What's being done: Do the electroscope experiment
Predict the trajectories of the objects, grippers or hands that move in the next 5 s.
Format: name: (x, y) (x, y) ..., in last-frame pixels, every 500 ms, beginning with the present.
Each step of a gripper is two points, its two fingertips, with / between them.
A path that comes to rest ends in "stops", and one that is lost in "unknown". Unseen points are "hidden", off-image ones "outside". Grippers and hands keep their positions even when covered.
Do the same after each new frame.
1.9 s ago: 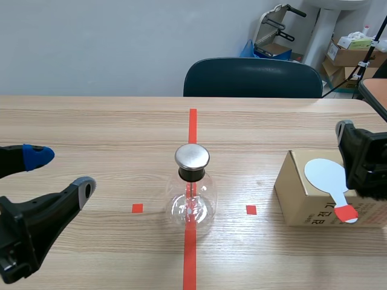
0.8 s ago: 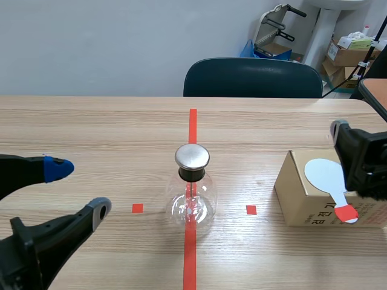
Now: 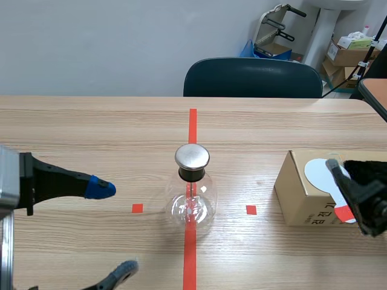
robot's left gripper: (118, 202)/(136, 266) (127, 202)/(143, 270) (117, 204)/(128, 276) stops
robot's right gripper: (330, 161)/outside (344, 242)/(379, 173) (348, 266)/(379, 211) (343, 225)/(373, 175) (333, 227)/(360, 176) (334, 231)/(359, 180) (342, 214)/(349, 201) (345, 208)/(346, 207) (350, 207)/(350, 206) stops

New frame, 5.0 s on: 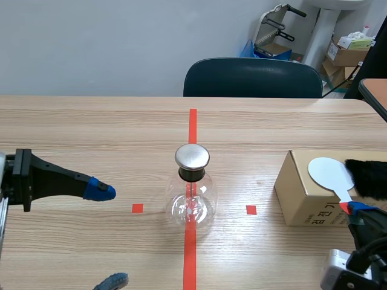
white paddle with red-taped handle: (335, 182) (335, 182) (335, 182) (335, 182) (335, 182) (335, 182) (337, 131) (285, 103) (269, 123) (270, 134) (272, 135)
robot's left gripper: (115, 206)/(126, 277) (115, 206)/(126, 277) (115, 206)/(126, 277) (115, 206)/(125, 277) (115, 206)/(125, 277) (116, 205)/(127, 275) (120, 204)/(134, 272) (129, 224)/(136, 244) (152, 225)/(152, 225) (157, 211)/(157, 211) (156, 211)/(156, 211)
robot's right gripper: (350, 207)/(350, 206) (350, 207)/(350, 206) (350, 207)/(350, 206) (350, 207)/(350, 206) (350, 207)/(350, 206) (350, 207)/(350, 206) (352, 152)/(353, 151) (294, 124)/(295, 123) (275, 143)/(276, 143) (275, 157)/(276, 157) (277, 157)/(277, 156)

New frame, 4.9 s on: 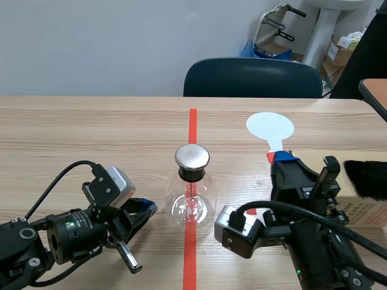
white paddle with red-taped handle: (272, 135) (274, 134) (275, 134) (275, 134) (275, 134) (275, 134) (275, 134) (275, 134) (236, 142) (222, 144) (221, 144)
robot's right gripper: (276, 157)/(276, 156) (279, 157)/(279, 156) (279, 157)/(279, 156) (279, 157)/(280, 156) (279, 157)/(279, 156) (279, 157)/(279, 156) (279, 157)/(279, 156) (279, 157)/(279, 156) (245, 163)/(246, 162) (210, 178)/(210, 177) (222, 170)/(222, 169)

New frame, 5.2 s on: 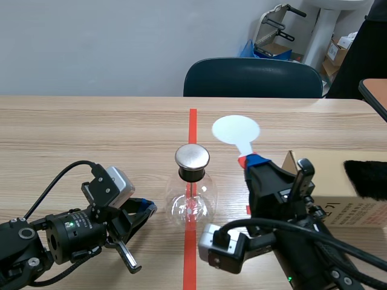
white paddle with red-taped handle: (238, 138) (284, 129) (254, 134) (215, 147) (200, 151) (226, 143) (286, 133) (301, 132) (299, 132) (296, 132) (299, 140)
robot's right gripper: (248, 161)/(249, 160) (288, 153)/(288, 152) (261, 158)/(261, 158) (221, 172)/(221, 171) (208, 180)/(208, 179) (239, 165)/(240, 164) (299, 156)/(299, 155) (301, 156)/(302, 155) (301, 156)/(302, 155) (297, 156)/(297, 155) (297, 156)/(297, 155)

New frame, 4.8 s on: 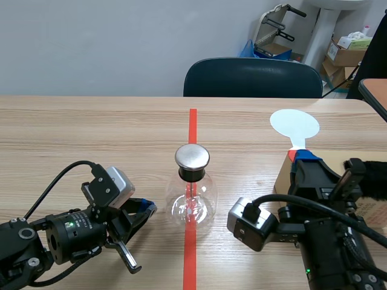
white paddle with red-taped handle: (295, 132) (304, 151) (326, 163) (364, 169) (386, 179) (386, 192) (385, 196) (383, 197) (384, 199) (373, 201) (373, 202)
robot's left gripper: (156, 211)/(156, 211) (155, 211)/(155, 211) (136, 195)/(146, 208) (126, 205)/(135, 231) (115, 219)/(123, 267) (85, 230)/(84, 288) (77, 238)/outside (73, 224)/(68, 287) stops
robot's right gripper: (297, 156)/(297, 155) (292, 154)/(293, 153) (364, 190)/(364, 189) outside outside outside outside outside outside outside outside

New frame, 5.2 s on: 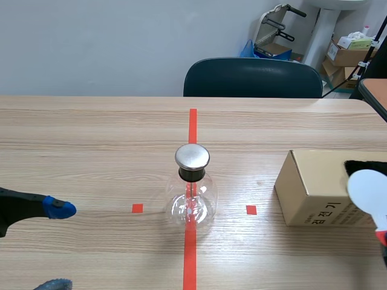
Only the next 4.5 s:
white paddle with red-taped handle: (375, 202) (384, 204) (386, 206) (385, 207) (380, 207) (372, 208) (382, 207) (375, 208) (376, 208) (385, 208)

